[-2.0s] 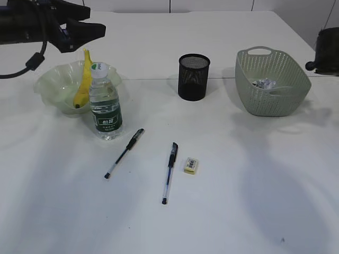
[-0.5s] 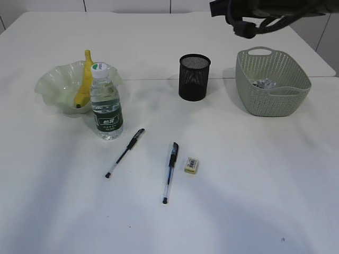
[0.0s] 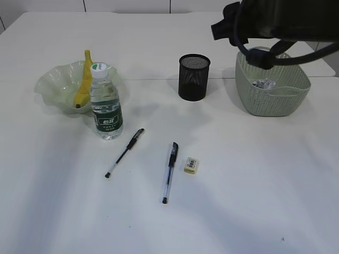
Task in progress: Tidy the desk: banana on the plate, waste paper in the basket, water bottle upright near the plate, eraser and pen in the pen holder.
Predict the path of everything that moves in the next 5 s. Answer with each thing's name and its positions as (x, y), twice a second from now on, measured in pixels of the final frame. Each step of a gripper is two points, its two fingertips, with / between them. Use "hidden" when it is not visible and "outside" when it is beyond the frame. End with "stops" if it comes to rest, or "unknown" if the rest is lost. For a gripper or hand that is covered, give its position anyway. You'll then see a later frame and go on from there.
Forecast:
robot's right gripper: (235, 26)/(270, 13) (230, 12)/outside (243, 42)/(282, 25) (259, 70)/(298, 58) (247, 72)/(284, 60) (220, 94)/(253, 82) (194, 127)/(222, 111) (193, 139)/(218, 123) (195, 141)/(218, 125) (190, 150)/(208, 137) (187, 161)/(205, 149)

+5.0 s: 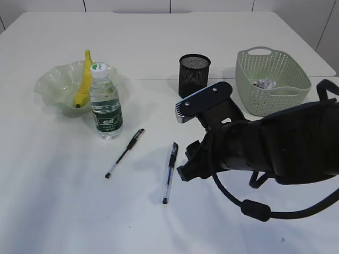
robot's right gripper: (189, 161)/(206, 148) (180, 161)/(200, 155) (176, 161)/(196, 157) (185, 168)/(206, 164) (189, 173)/(209, 169) (189, 173)/(210, 169) (189, 173)/(210, 169) (189, 173)/(209, 169) (189, 173)/(209, 169) (187, 174)/(208, 169) (175, 176)/(195, 170)

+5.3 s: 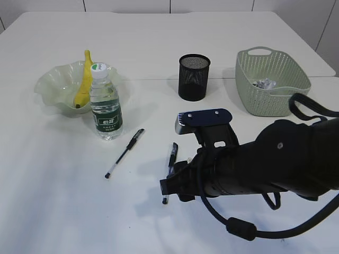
robot's right gripper: (170, 187)/(190, 181) (170, 192)/(190, 185) (171, 194)/(191, 187) (169, 181)/(188, 174) (190, 159)/(208, 151) (208, 156)/(223, 144) (209, 154)/(217, 137) (207, 152)/(214, 135) (201, 150)/(208, 134) (193, 166)/(201, 150) (191, 173)/(198, 157)

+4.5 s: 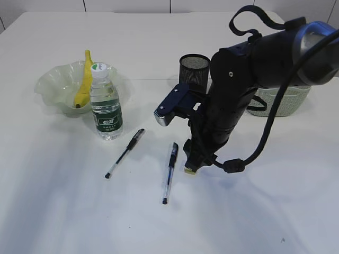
robot's right gripper: (193, 166)/(201, 150) (191, 173)/(198, 157) (190, 173)/(197, 156) (194, 172)/(199, 155) (192, 165)/(197, 148) (186, 165)/(190, 149) (191, 165)/(194, 149) (186, 168)/(189, 152) (187, 170)/(189, 154) (192, 164)/(194, 149) (190, 170)/(193, 156)

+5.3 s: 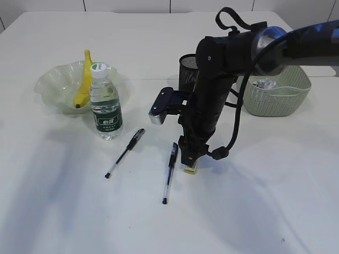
robot's right gripper: (186, 163)/(189, 149) (187, 169)/(190, 155) (189, 176)/(192, 162) (189, 178)/(192, 164) (189, 178)/(192, 164) (189, 177)/(192, 164) (190, 175)/(192, 165) (189, 175)/(192, 166) (189, 174)/(191, 166) (189, 174)/(191, 167) (187, 168)/(189, 162)

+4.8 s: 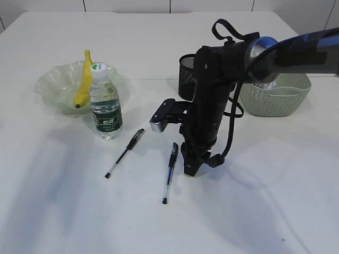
robot's right gripper: (189, 173)/(191, 166) (184, 161)/(187, 155) (168, 125)/(172, 119) (159, 76)/(165, 72) (178, 48)/(185, 45) (190, 26)/(197, 24) (188, 42)/(194, 40) (195, 52)/(201, 50) (200, 51)/(207, 49) (200, 52)/(208, 50) (199, 53)/(209, 50)

